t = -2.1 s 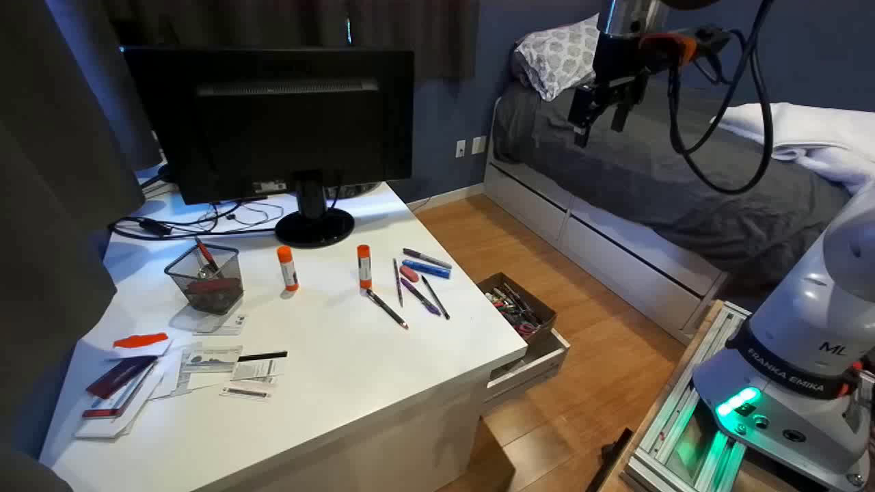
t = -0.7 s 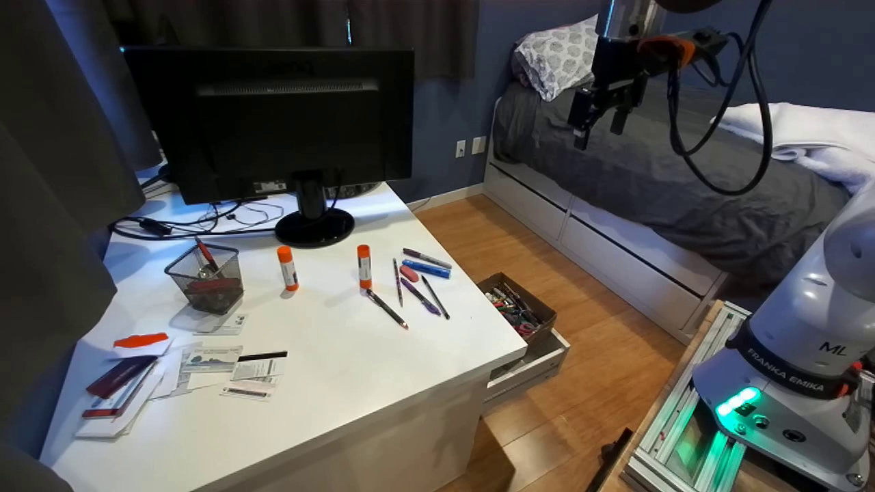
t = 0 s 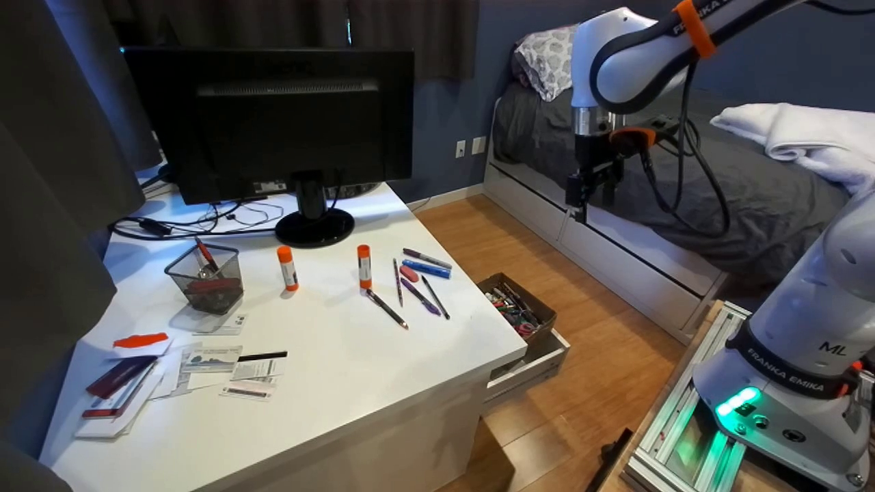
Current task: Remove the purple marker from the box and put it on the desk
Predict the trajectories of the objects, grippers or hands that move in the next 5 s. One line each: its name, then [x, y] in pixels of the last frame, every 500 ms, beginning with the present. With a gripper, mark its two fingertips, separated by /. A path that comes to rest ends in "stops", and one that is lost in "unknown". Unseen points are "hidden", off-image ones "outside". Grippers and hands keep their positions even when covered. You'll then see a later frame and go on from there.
gripper: [608, 204]/[582, 220] [596, 239]/[573, 255] [584, 256]/[563, 272] [582, 256]/[562, 273] [574, 274]/[555, 291] [560, 293]/[542, 310] [556, 294]/[539, 311] [541, 299]/[524, 316] [527, 302]/[511, 318] [516, 313]/[509, 321] [515, 313]/[507, 324]

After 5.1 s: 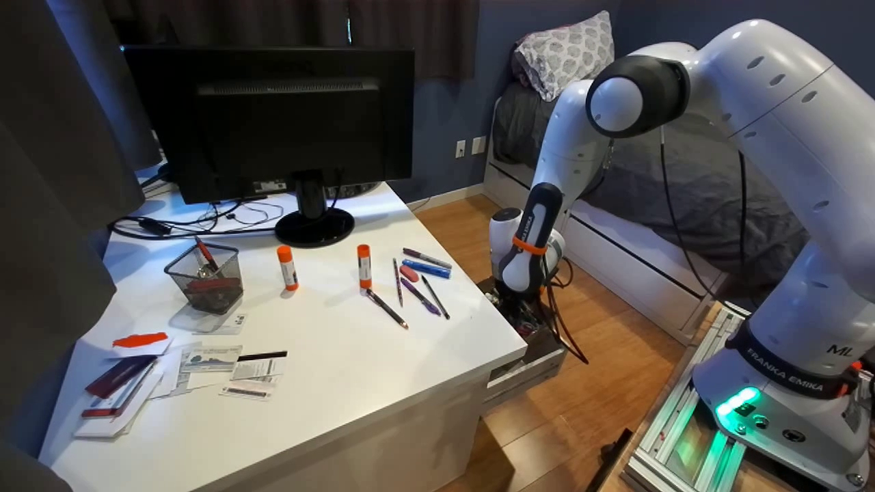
purple marker: [513, 316] [512, 316] [511, 316] [506, 308] [509, 292] [509, 288] [509, 283] [508, 277] [502, 265] [497, 256] [485, 279]
gripper: [515, 314]/[507, 324] [513, 315]/[509, 320] [508, 311]/[505, 315] [499, 294]/[496, 298] [499, 274]/[496, 277] [503, 259]/[500, 263] [495, 255]/[493, 260] [498, 256]/[495, 260] [496, 228]/[493, 232] [482, 235]/[478, 239] [472, 259]/[467, 263]

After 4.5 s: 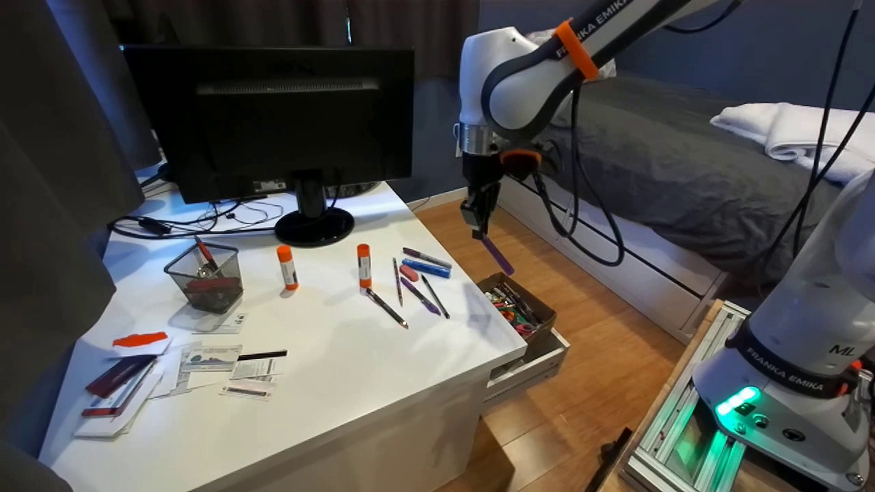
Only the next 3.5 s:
purple marker: [498, 254] [485, 278] [478, 292] [473, 299] [463, 299] [472, 297] stops
gripper: [483, 233]/[479, 237] [472, 258]/[467, 262] [472, 269]/[465, 271] [466, 278]/[458, 280] [458, 277]/[440, 281] [446, 253]/[412, 261] [453, 220]/[425, 236] [467, 207]/[449, 226]

